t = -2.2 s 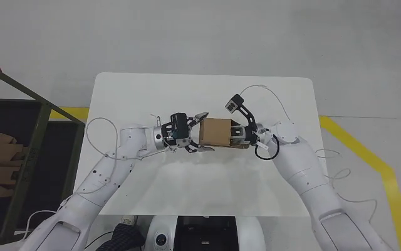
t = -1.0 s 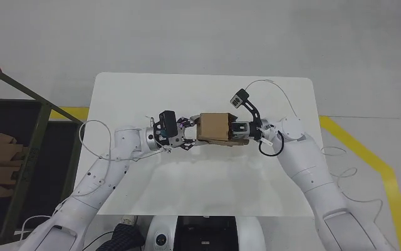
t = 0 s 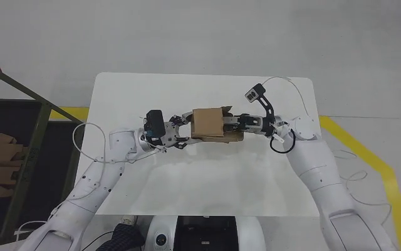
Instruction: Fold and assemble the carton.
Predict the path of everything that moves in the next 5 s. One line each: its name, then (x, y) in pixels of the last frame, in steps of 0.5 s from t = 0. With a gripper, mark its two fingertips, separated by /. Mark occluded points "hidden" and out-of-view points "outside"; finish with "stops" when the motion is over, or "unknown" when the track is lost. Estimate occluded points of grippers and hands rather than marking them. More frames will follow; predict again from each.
robot's left gripper: (198, 113)/(204, 140) (191, 113)/(198, 138) (194, 113)/(201, 139) (198, 117)/(203, 143) (196, 117)/(202, 144) (198, 119)/(203, 146) (197, 117)/(203, 144) (196, 113)/(203, 140) (191, 107)/(199, 132) (196, 112)/(203, 138) (200, 116)/(205, 142)
robot's right gripper: (221, 120)/(221, 120) (240, 117)/(239, 117) (224, 140)/(224, 140) (218, 133)/(218, 133) (238, 113)/(238, 113) (224, 120)/(224, 120) (250, 109)/(250, 110) (229, 131)/(229, 131) (234, 143)/(234, 143) (230, 131)/(230, 131) (223, 128)/(223, 128)

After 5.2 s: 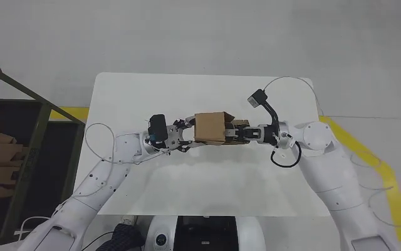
robot's right gripper: (219, 132)/(219, 132) (210, 132)/(210, 132) (233, 119)/(233, 119) (234, 110)/(234, 110) (218, 123)/(218, 123) (240, 114)/(240, 114) (246, 122)/(246, 122) (236, 132)/(236, 132) (234, 131)/(231, 133) stops

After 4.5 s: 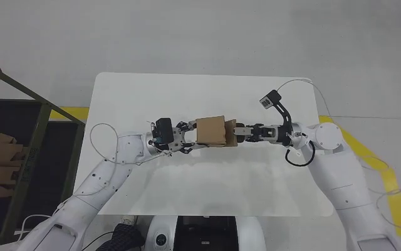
brown cardboard carton: (217, 132) (216, 132) (216, 132) (216, 133) (215, 135) (214, 133) (212, 132) (211, 131) stops
robot's right gripper: (234, 131)/(231, 132) (232, 132)/(230, 133) (230, 131)/(229, 132) (228, 130)/(228, 131) (226, 130)/(225, 130) (225, 128)/(224, 129) (227, 133)/(226, 134) (224, 131)/(224, 131) (225, 132)/(225, 133) (225, 138)/(225, 138) (223, 137)/(222, 137)

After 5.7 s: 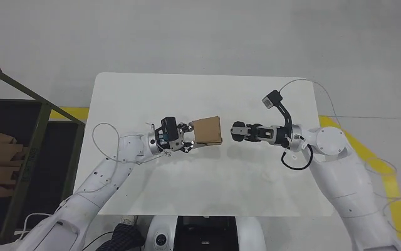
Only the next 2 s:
robot's left gripper: (202, 122)/(207, 144) (199, 127)/(203, 147) (193, 120)/(199, 155) (167, 97)/(184, 132) (139, 80)/(164, 104)
robot's right gripper: (231, 130)/(231, 130) (234, 127)/(234, 127) (234, 124)/(234, 125) (249, 103)/(248, 106) (265, 90)/(278, 90)

